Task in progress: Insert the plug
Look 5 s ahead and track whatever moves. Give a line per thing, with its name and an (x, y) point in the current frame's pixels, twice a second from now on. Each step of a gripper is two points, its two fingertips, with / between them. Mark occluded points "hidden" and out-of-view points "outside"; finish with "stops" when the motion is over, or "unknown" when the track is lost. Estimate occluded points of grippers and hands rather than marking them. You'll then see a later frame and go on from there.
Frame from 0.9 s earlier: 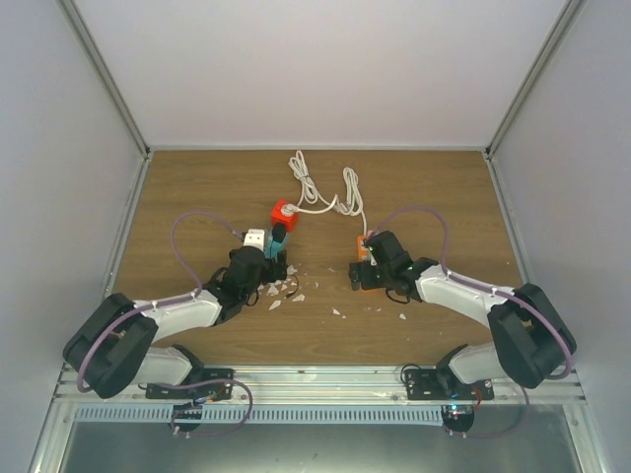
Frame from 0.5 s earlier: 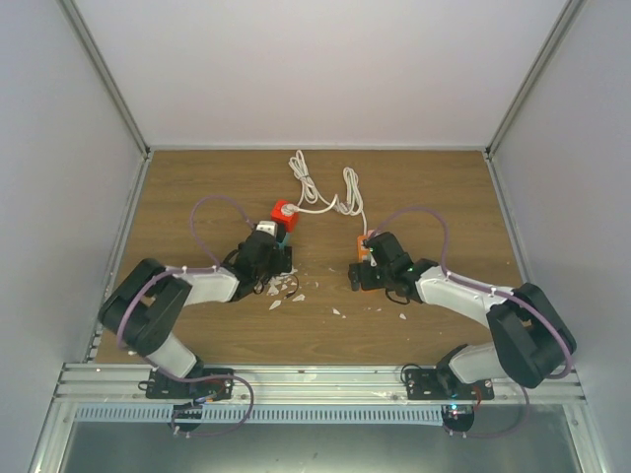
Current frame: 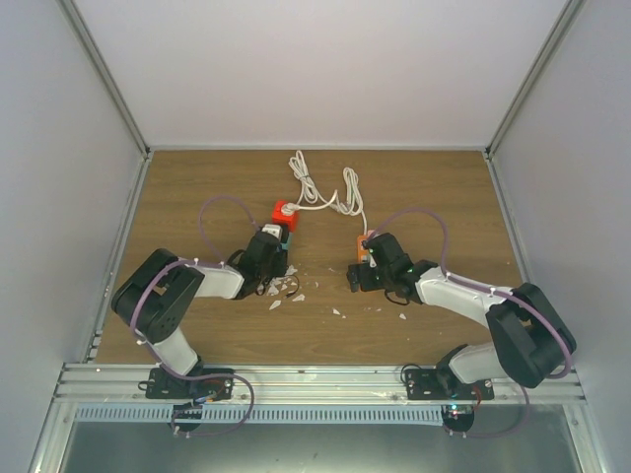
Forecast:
red cube socket: (285, 214) (325, 229) (336, 231) (345, 231) stops
teal power strip with black adapter: (281, 249) (318, 263) (330, 265) (340, 266) (345, 267) (345, 267) (345, 267) (345, 267) (348, 267) (346, 266) (343, 265)
bundled white cords: (327, 190) (337, 199) (343, 200) (349, 201) stops
thin black cable: (284, 282) (313, 299) (325, 300) (335, 300) (341, 300) stops
robot's left gripper: (269, 252)/(286, 255) (305, 268)/(323, 273) (330, 270)/(349, 273) (331, 273)/(358, 279) (329, 260)/(358, 273) (302, 245)/(302, 245) (322, 246)/(322, 246) (333, 247)/(333, 247) (339, 242)/(339, 242) (339, 244)/(339, 244) (333, 242)/(336, 243)
robot's right gripper: (348, 275)/(378, 271) (348, 276)/(378, 272) (349, 277)/(379, 272) (360, 274)/(394, 272) (371, 257)/(400, 258) (411, 265)/(412, 265) (401, 268)/(401, 268) (391, 268)/(391, 268) (383, 254)/(383, 254) (376, 245)/(377, 245) (373, 243)/(373, 243)

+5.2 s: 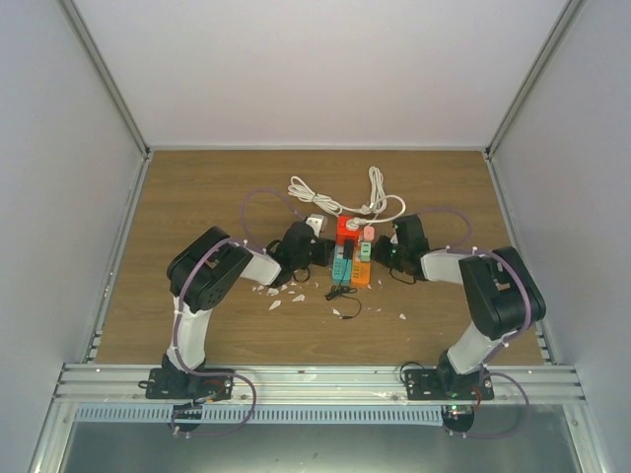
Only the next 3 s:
robot's left gripper: (330, 243)/(335, 244) (319, 235)/(328, 236) (314, 230)/(322, 231) (299, 231)/(308, 232) (276, 215)/(305, 219) (265, 235)/(296, 239) (228, 241)/(262, 243)
robot's right gripper: (372, 250)/(374, 251) (376, 240)/(388, 244) (371, 241)/(371, 241) (370, 242)/(372, 242) (369, 221)/(400, 225) (365, 230)/(397, 231) (360, 231)/(388, 229)

